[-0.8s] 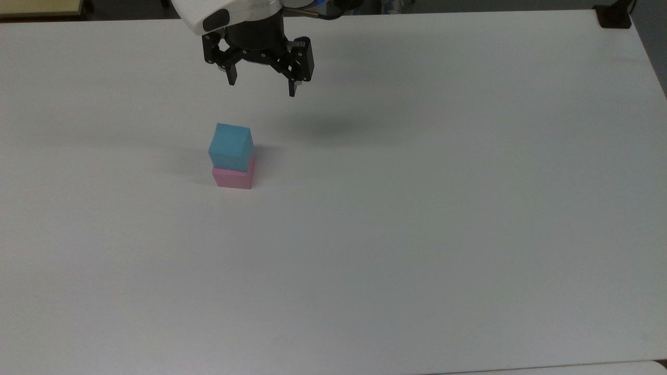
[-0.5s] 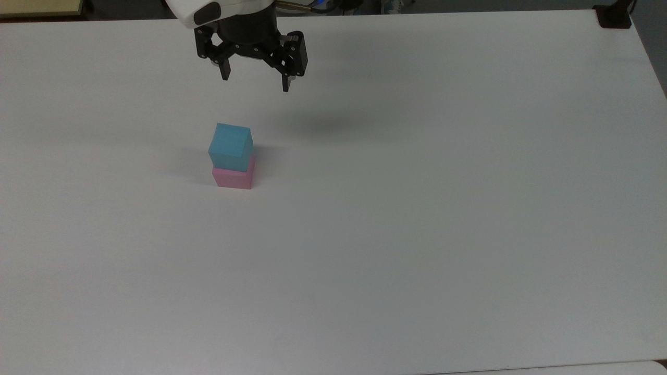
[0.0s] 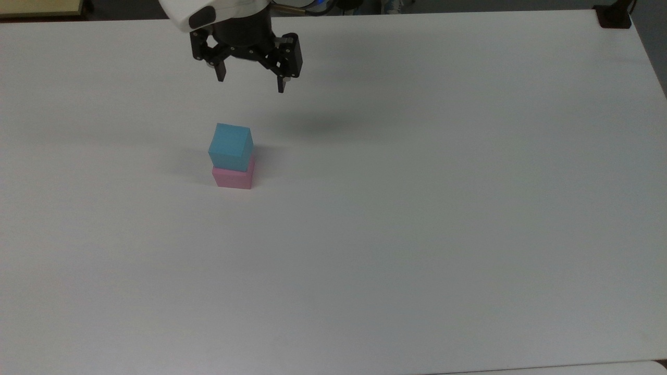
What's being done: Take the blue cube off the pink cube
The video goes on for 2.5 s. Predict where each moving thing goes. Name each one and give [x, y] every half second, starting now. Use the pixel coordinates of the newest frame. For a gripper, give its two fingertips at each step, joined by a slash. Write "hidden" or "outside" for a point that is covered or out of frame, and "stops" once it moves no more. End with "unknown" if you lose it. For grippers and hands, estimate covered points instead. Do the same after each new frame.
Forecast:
blue cube: [231, 148] [231, 148] [231, 148] [234, 148] [277, 153] [338, 167]
gripper: [225, 78]/[279, 87] [205, 119]/[254, 128] [205, 134]/[252, 142] [214, 142]/[248, 147] [273, 144]/[302, 146] [324, 160]/[355, 163]

